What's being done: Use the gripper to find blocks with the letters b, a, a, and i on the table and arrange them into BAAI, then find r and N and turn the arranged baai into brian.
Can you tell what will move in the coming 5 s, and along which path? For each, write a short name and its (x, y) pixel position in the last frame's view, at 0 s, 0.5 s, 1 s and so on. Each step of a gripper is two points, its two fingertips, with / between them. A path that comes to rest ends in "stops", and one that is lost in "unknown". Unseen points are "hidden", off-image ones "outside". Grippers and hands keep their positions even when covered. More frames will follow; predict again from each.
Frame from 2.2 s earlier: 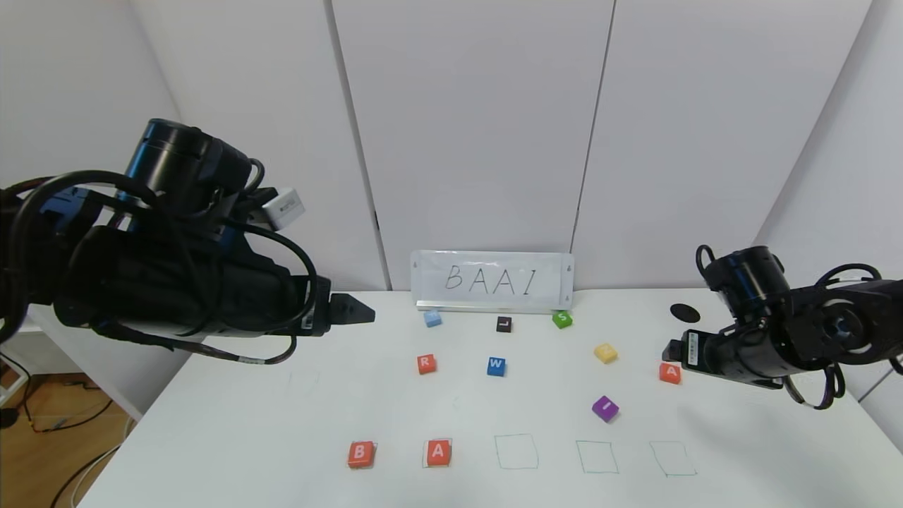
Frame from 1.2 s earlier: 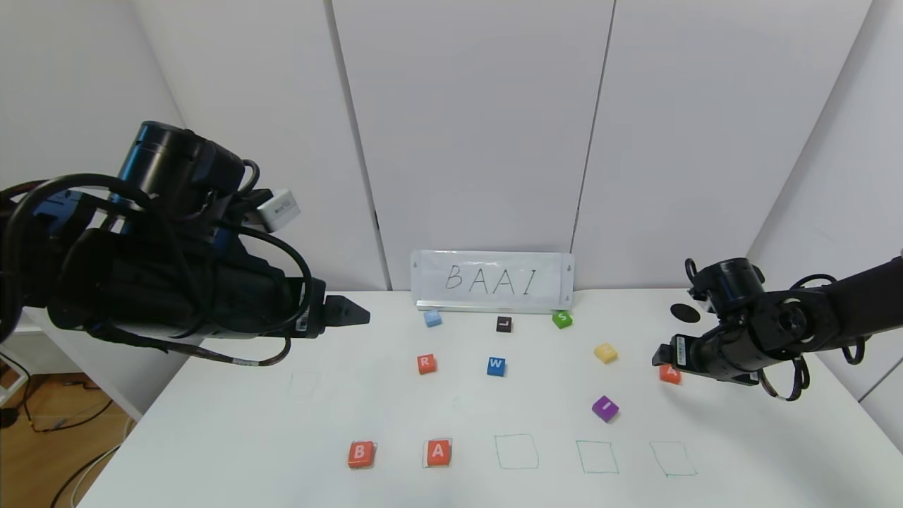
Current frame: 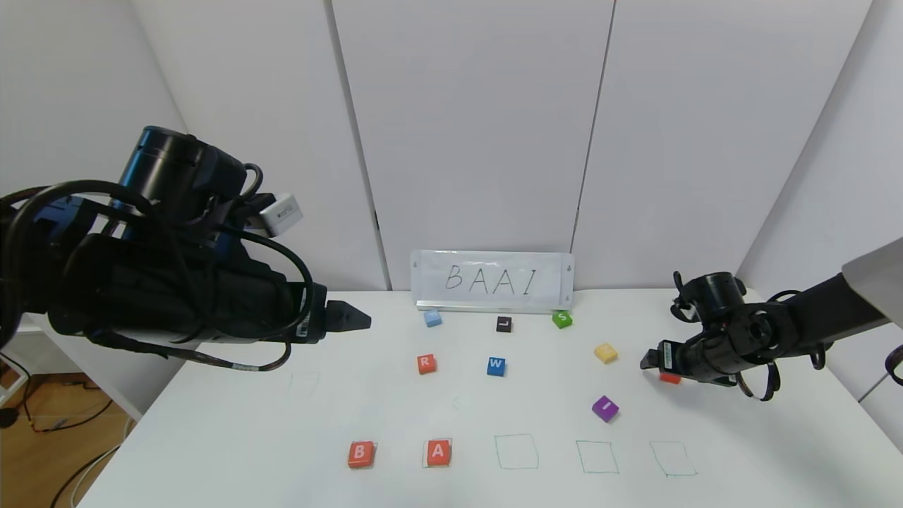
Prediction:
red letter A block: (670, 373) (670, 373) (670, 373) (672, 373) (673, 373) (674, 373) (668, 372) (650, 368) hidden hidden hidden
robot's right gripper: (648, 371)/(705, 385) (648, 372)/(705, 385) (651, 373)/(709, 383) (654, 374)/(700, 382) (670, 377)/(687, 379) (670, 376)/(686, 379) (661, 376)/(679, 378) (631, 369)/(649, 371) (597, 375)/(616, 375) (568, 391)/(588, 392) (541, 407)/(560, 407)

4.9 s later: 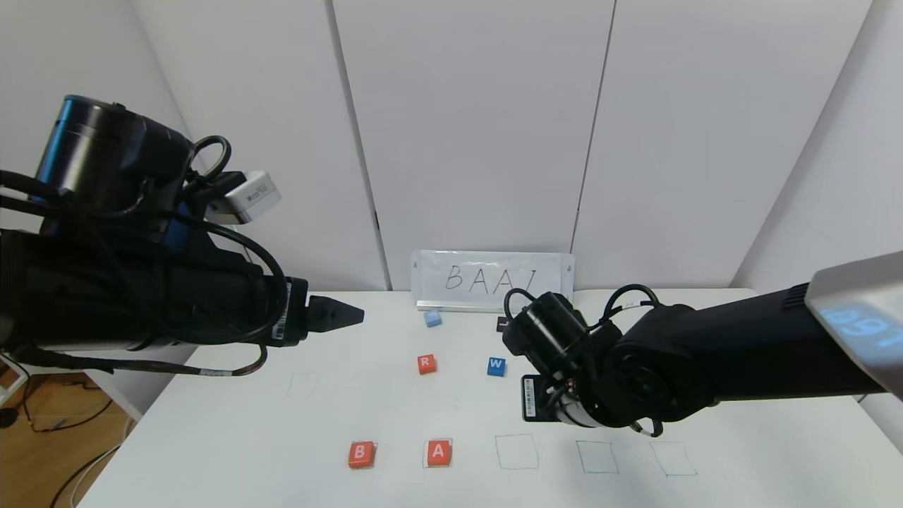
robot's right gripper: (544, 406)/(564, 406) (520, 422)/(540, 422) (517, 438)/(536, 437) (510, 450)/(528, 448) (509, 456)/(527, 454) (506, 458)/(530, 456) (493, 455)/(542, 452) (497, 430)/(556, 427) (527, 438)/(589, 423) (564, 436)/(617, 410) (584, 441)/(625, 405)

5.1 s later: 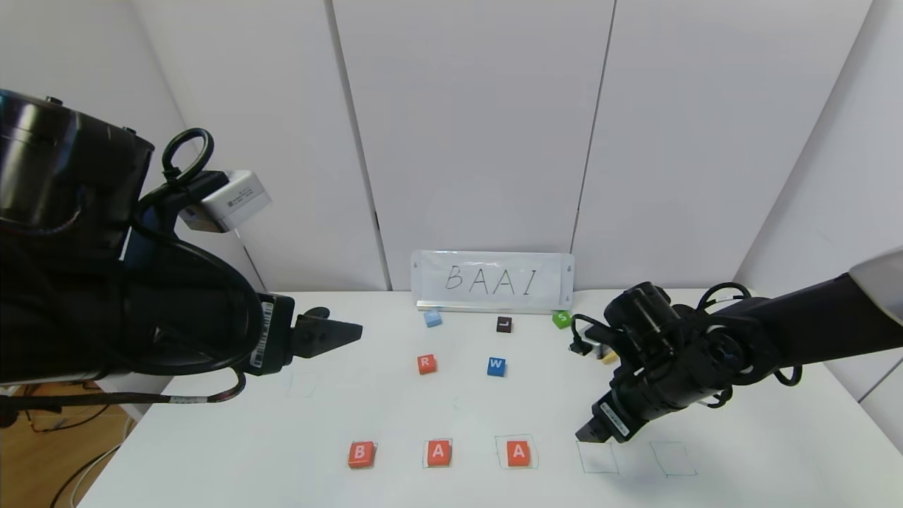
purple letter I block: hidden (605, 408) hidden hidden hidden hidden hidden hidden hidden (610, 422) (607, 432)
robot's left gripper: (276, 317)/(357, 333) (283, 323)/(363, 341) (285, 324)/(365, 343) (288, 327)/(368, 347) (289, 328)/(368, 348) (290, 330)/(370, 352) (290, 331)/(370, 352) (292, 332)/(372, 354) (295, 335)/(374, 358) stops
robot's right gripper: (586, 439)/(627, 405) (588, 432)/(627, 398) (587, 434)/(625, 401) (585, 433)/(624, 400) (591, 427)/(617, 406) (599, 422)/(610, 412) (599, 423)/(610, 413) (600, 420)/(610, 410) (603, 425)/(611, 413) (609, 437)/(612, 420) (612, 453)/(611, 433)

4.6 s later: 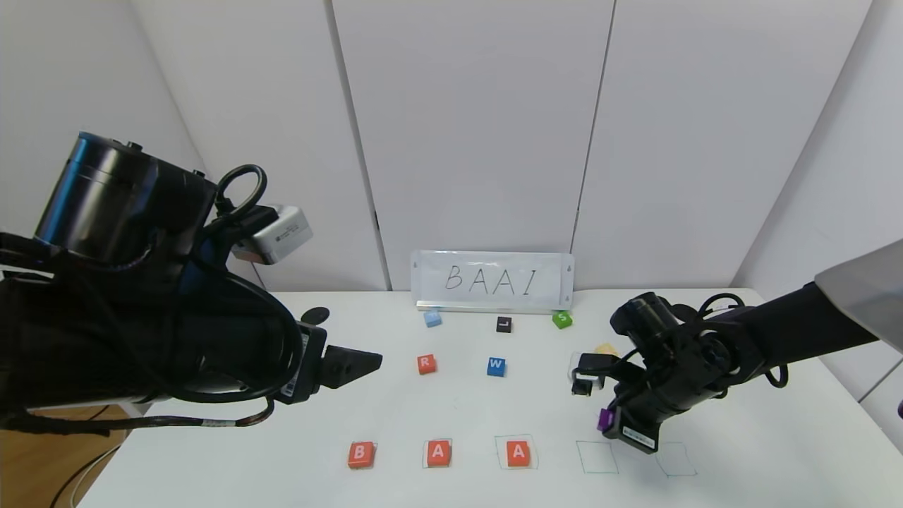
purple letter I block: (610, 422) (606, 435) (602, 447) (602, 453) stops
robot's left gripper: (297, 337)/(376, 361) (296, 337)/(375, 361) (295, 342)/(373, 369) (298, 349)/(374, 380) (300, 351)/(376, 383) (301, 353)/(377, 387) (301, 354)/(377, 387) (292, 346)/(371, 381) (268, 341)/(351, 372) (168, 349)/(263, 353) (23, 328)/(138, 328)
robot's right gripper: (610, 440)/(612, 422) (612, 457)/(610, 437) (604, 467)/(601, 445) (606, 473)/(601, 452) (605, 476)/(602, 456) (610, 488)/(600, 448) (613, 498)/(598, 436) (597, 476)/(604, 413) (601, 416)/(656, 389) (651, 365)/(725, 353) (790, 331)/(896, 321)

